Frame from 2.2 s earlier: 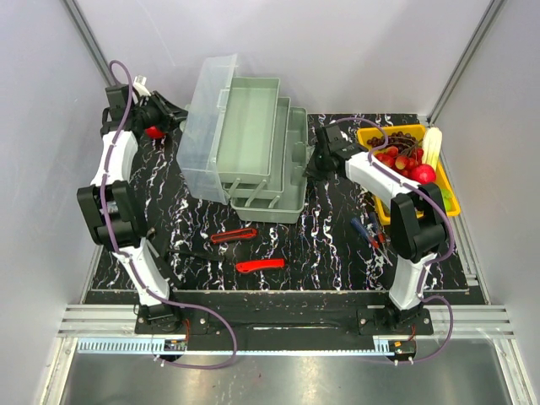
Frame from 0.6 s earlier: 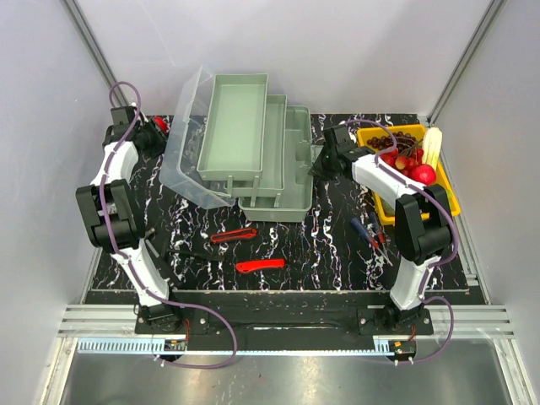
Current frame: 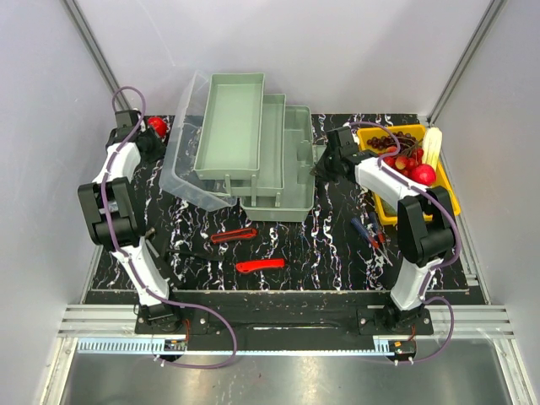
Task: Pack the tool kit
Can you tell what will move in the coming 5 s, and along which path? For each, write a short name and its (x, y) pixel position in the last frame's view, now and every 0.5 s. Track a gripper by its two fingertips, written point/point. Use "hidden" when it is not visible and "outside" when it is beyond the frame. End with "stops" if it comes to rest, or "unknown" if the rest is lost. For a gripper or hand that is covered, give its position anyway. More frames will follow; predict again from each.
red utility knife: (260, 266) (260, 266) (260, 266) (260, 266) (260, 266) (260, 266) (260, 266) (260, 266) (262, 262) (263, 253) (262, 192)
robot's left gripper: (164, 156)/(169, 152) (168, 158)/(172, 155) (161, 160)/(168, 155) (132, 124)/(156, 107) (137, 94)/(161, 79) (157, 95)/(178, 83) (155, 103)/(177, 92) (155, 108)/(178, 97) (154, 108)/(177, 97) (153, 108)/(176, 96) (150, 108)/(173, 95)
robot's right gripper: (315, 174)/(316, 175) (321, 174)/(323, 175) (320, 173)/(328, 178) (324, 147)/(346, 156) (343, 213)/(366, 218) (316, 229)/(336, 226) (262, 247)/(275, 230) (253, 276)/(262, 255) (256, 270)/(262, 254) (259, 257)/(262, 249) (258, 194)/(265, 188)

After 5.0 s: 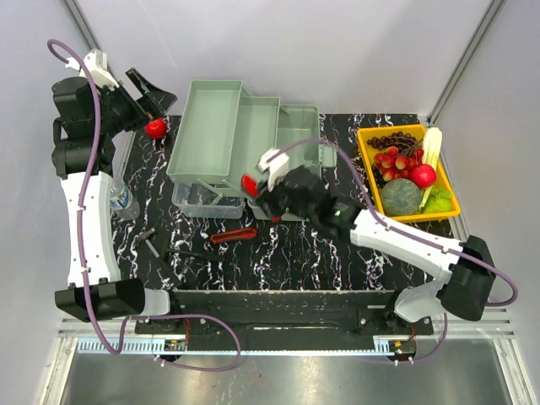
red utility knife: (261, 197) (262, 163) (255, 161) stops
red and black utility knife: (234, 235) (234, 235) (234, 235) (234, 235) (234, 235) (234, 235) (233, 235) (235, 237) (240, 241) (246, 229) (258, 189)
robot's left gripper: (150, 108)/(173, 95) (149, 108)/(173, 95) (144, 108)/(169, 96) (137, 107)/(164, 95) (137, 107)/(164, 94) (137, 107)/(164, 94) (138, 108)/(165, 95) (139, 110)/(166, 97) stops
robot's right gripper: (256, 200)/(263, 193) (245, 135)/(254, 136) (254, 151)/(263, 153) (253, 147)/(274, 150) (245, 185)/(261, 170) (237, 249)/(246, 228) (235, 245)/(244, 224) (236, 248)/(243, 232) (243, 252)/(250, 235) (255, 249)/(259, 241) (261, 206)/(268, 197)

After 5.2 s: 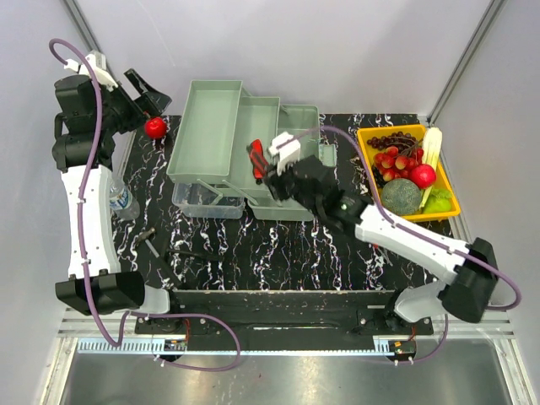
red and black utility knife: (263, 172) (251, 141) (245, 163) stops
black mallet: (190, 252) (190, 252) (190, 252) (190, 252) (190, 252) (190, 252) (190, 252) (189, 252) (194, 253) (205, 249) (209, 239)
robot's left gripper: (143, 111)/(168, 97) (141, 110)/(166, 96) (142, 111)/(167, 97) (143, 111)/(167, 97) (149, 114)/(172, 100) (143, 143)/(168, 128) (136, 169)/(162, 152) (133, 176)/(161, 158) (146, 170)/(172, 155) (155, 188)/(179, 172) (157, 197)/(180, 179)
robot's right gripper: (266, 178)/(274, 172) (250, 146)/(259, 147) (243, 163)/(251, 165) (243, 161)/(258, 165) (253, 171)/(273, 162) (226, 245)/(236, 222) (217, 264)/(225, 245) (216, 264)/(220, 254) (217, 261)/(218, 259) (237, 262)/(238, 260) (238, 255)/(239, 253)

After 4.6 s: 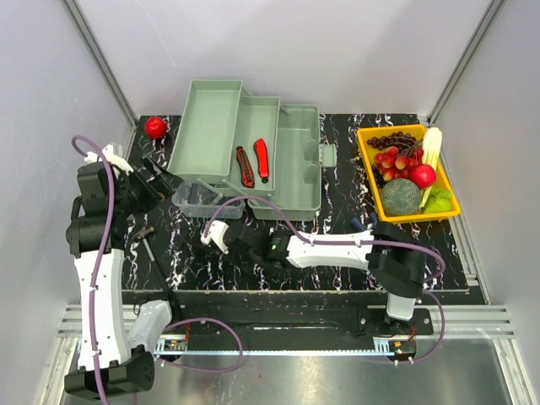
black mallet: (207, 247) (210, 236) (213, 194) (280, 139) (288, 147) (290, 162) (292, 175) stops
steel claw hammer with black grip: (154, 259) (154, 259) (154, 259) (154, 259) (154, 259) (154, 259) (154, 259) (154, 259) (159, 257) (172, 249) (177, 243)
robot's left gripper: (158, 196)/(181, 179) (149, 193)/(174, 175) (125, 176)/(154, 157) (110, 180)/(139, 158) (124, 190)/(151, 170) (121, 191)/(146, 170) (136, 229)/(155, 206) (143, 253)/(162, 231) (156, 253)/(164, 245) (166, 243)/(168, 241) (169, 236)/(171, 234)
robot's right gripper: (235, 259)/(236, 257) (237, 251)/(239, 248) (247, 219)/(248, 216) (293, 176)/(296, 175) (294, 176)/(296, 176) (293, 190)/(295, 190) (287, 188)/(299, 190) (301, 155)/(323, 164) (316, 150)/(339, 160) (318, 156)/(340, 166) (309, 157)/(332, 162)

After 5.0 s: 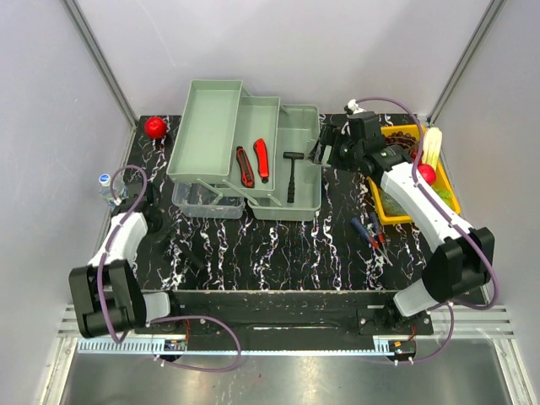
steel claw hammer with black grip: (177, 244) (171, 236) (170, 201) (194, 171) (211, 160) (236, 144) (291, 116) (293, 147) (286, 159) (281, 171) (275, 179)
robot's left gripper: (170, 237)/(172, 235) (163, 233)/(164, 231) (149, 190)/(151, 188) (196, 158)/(197, 157) (204, 153)/(209, 149) (186, 149)/(207, 142) (172, 150)/(198, 144) (170, 152)/(196, 145) stops
robot's right gripper: (310, 157)/(333, 162) (274, 185)/(287, 179) (240, 194)/(247, 179) (210, 201)/(224, 186) (214, 188)/(214, 187) (227, 172)/(229, 171) (296, 135)/(298, 136) (287, 170)/(290, 171) (281, 178)/(283, 178) (277, 187)/(282, 188) (281, 178)/(294, 182)

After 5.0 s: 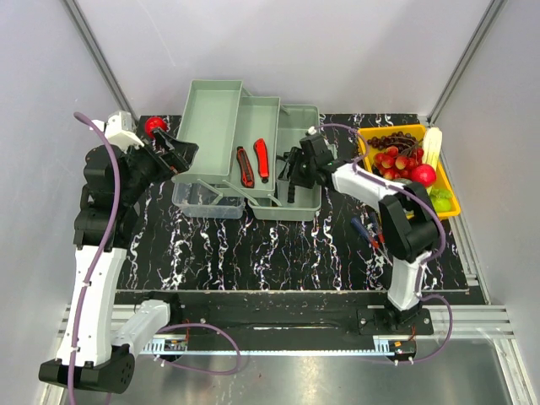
large blue and red screwdriver: (371, 240) (371, 240) (371, 240) (368, 243) (364, 247) (360, 251) (353, 246) (351, 201) (320, 187) (296, 181) (294, 181)
robot's left gripper: (170, 155)/(195, 144) (159, 149)/(187, 141) (167, 148)/(195, 142) (174, 148)/(201, 144) (171, 144)/(199, 140) (173, 144)/(200, 140) (177, 145)/(204, 143) (207, 147)/(228, 153) (272, 168)/(287, 175) (295, 175)/(305, 180) (295, 177)/(299, 178)
robot's right gripper: (281, 178)/(294, 182) (310, 166)/(326, 172) (350, 220)/(370, 229) (346, 217)/(367, 222) (347, 226)/(367, 229) (354, 232)/(360, 233) (355, 230)/(360, 231) (363, 173)/(368, 175) (312, 157)/(316, 157) (298, 153)/(301, 153) (294, 153)/(308, 156)

